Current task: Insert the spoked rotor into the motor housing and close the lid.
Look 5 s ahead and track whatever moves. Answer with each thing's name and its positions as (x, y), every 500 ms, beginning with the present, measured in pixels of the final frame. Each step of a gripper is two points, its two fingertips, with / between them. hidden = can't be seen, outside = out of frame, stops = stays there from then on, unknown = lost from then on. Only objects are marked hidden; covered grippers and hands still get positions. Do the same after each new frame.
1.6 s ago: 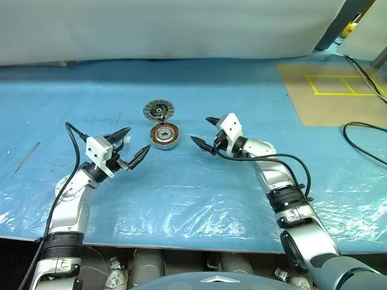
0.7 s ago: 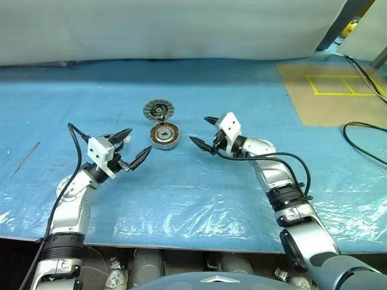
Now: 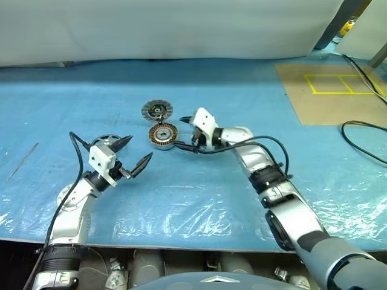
motor housing with copper coils: (163, 136) (163, 136) (163, 136) (163, 136) (163, 137) (162, 144) (158, 159) stops
round motor lid: (157, 111) (157, 111) (157, 111) (158, 111) (158, 112) (153, 120) (148, 135) stops
left gripper: (133, 136)/(153, 152) (132, 143)/(153, 157) (131, 149)/(153, 163) (131, 150)/(153, 164) (133, 151)/(154, 165) (133, 151)/(155, 166) (133, 151)/(154, 167) (134, 150)/(155, 167) (137, 155)/(157, 172) (139, 158)/(158, 176) (139, 159)/(159, 176)
right gripper: (180, 119)/(171, 143) (171, 124)/(166, 147) (161, 129)/(162, 151) (161, 132)/(162, 150) (163, 136)/(163, 149) (161, 143)/(163, 156) (157, 154)/(159, 170) (162, 134)/(158, 159) (192, 122)/(182, 142) (206, 128)/(195, 143) (205, 135)/(197, 145)

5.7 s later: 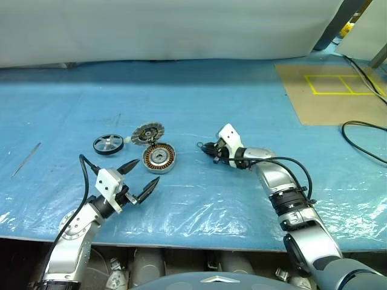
small metal ring: (200, 144) (200, 144) (192, 144) (170, 150) (154, 153) (156, 155) (157, 156) stops
right gripper: (203, 144)/(201, 148) (202, 141)/(195, 149) (191, 141)/(187, 147) (170, 148)/(168, 152) (154, 150)/(153, 155) (156, 151)/(154, 156) (157, 153)/(156, 157) (159, 148)/(156, 157) (161, 142)/(157, 152) (158, 148)/(156, 153) (157, 152)/(156, 155)

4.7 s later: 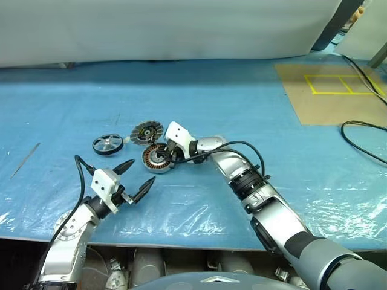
round motor lid: (147, 133) (150, 136) (152, 136) (152, 136) (151, 135) (153, 134) (155, 134) stops
spoked rotor: (108, 144) (108, 144) (109, 144) (109, 144) (109, 144) (111, 143) (113, 142) (113, 142) (115, 141) stops
small metal ring: (158, 155) (159, 159) (161, 158) (160, 158) (160, 158) (162, 158) (164, 158) stops
left gripper: (135, 159)/(155, 176) (136, 158)/(155, 176) (137, 158)/(155, 176) (134, 155)/(153, 173) (118, 142)/(136, 157) (100, 129)/(110, 143) (101, 124)/(105, 133) (108, 132)/(111, 139) (112, 130)/(114, 138) (115, 134)/(119, 141) (114, 133)/(119, 141)
right gripper: (157, 150)/(156, 153) (157, 153)/(157, 156) (161, 156)/(160, 159) (163, 154)/(162, 157) (158, 142)/(157, 145) (170, 145)/(169, 148) (175, 145)/(174, 148) (179, 146)/(178, 149) stops

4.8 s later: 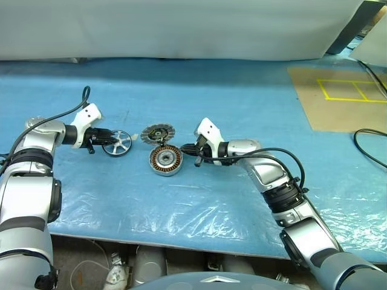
round motor lid: (158, 134) (158, 134) (158, 134) (158, 134) (158, 134) (157, 134) (157, 134) (158, 133) (158, 134) (158, 133) (151, 137)
spoked rotor: (117, 143) (117, 141) (118, 142) (119, 142) (126, 154) (144, 160) (155, 158) (159, 156) (163, 155) stops
left gripper: (115, 134)/(119, 141) (114, 133)/(119, 143) (115, 135)/(120, 143) (117, 138)/(121, 144) (123, 150)/(127, 156) (140, 156)/(144, 163) (152, 154)/(156, 160) (156, 153)/(160, 159) (159, 152)/(163, 158) stops
right gripper: (181, 147)/(180, 150) (181, 147)/(180, 150) (181, 146)/(180, 149) (181, 146)/(181, 149) (189, 146)/(188, 149) (192, 154)/(192, 157) (191, 161)/(190, 164) (192, 163)/(191, 166) (193, 164)/(192, 167) (193, 163)/(193, 166) (193, 161)/(193, 164)

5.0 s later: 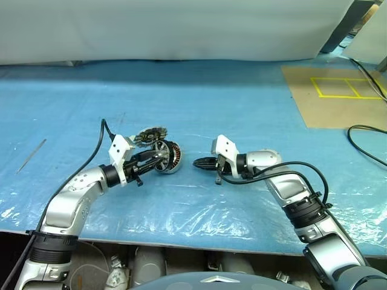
round motor lid: (151, 137) (156, 133) (158, 132) (157, 133) (157, 133) (157, 133) (158, 133) (160, 137) (167, 153) stops
left gripper: (159, 152)/(164, 159) (153, 151)/(167, 165) (153, 151)/(167, 164) (167, 148)/(175, 156) (170, 148)/(173, 152) (159, 147)/(160, 150) (141, 138)/(142, 141) (153, 131)/(154, 134) (162, 143)/(163, 145) (151, 154)/(153, 156) (141, 165)/(142, 168)
right gripper: (193, 161)/(193, 164) (193, 160)/(192, 163) (190, 155)/(189, 158) (190, 148)/(189, 151) (190, 145)/(188, 148) (190, 145)/(189, 148) (191, 149)/(190, 152) (192, 153)/(191, 156) (189, 148)/(187, 154) (177, 144)/(172, 158) (165, 139)/(158, 161)

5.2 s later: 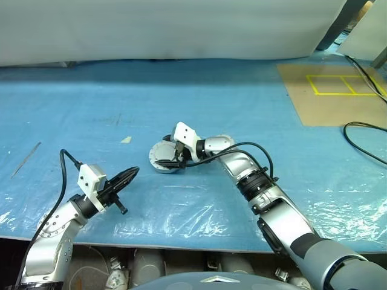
left gripper: (138, 167)/(140, 169) (137, 167)/(139, 169) (135, 172)/(137, 174) (140, 170)/(142, 173) (142, 170)/(144, 172) (143, 170)/(145, 172) (147, 167)/(149, 169) (152, 161)/(154, 163) (158, 155)/(160, 158) (163, 151)/(164, 154) (164, 151)/(166, 153)
right gripper: (163, 138)/(155, 162) (160, 143)/(157, 163) (160, 143)/(156, 163) (162, 144)/(160, 163) (162, 143)/(159, 162) (159, 143)/(156, 162) (158, 143)/(155, 163) (160, 143)/(156, 163) (161, 143)/(157, 163) (164, 139)/(159, 159) (172, 128)/(165, 150)

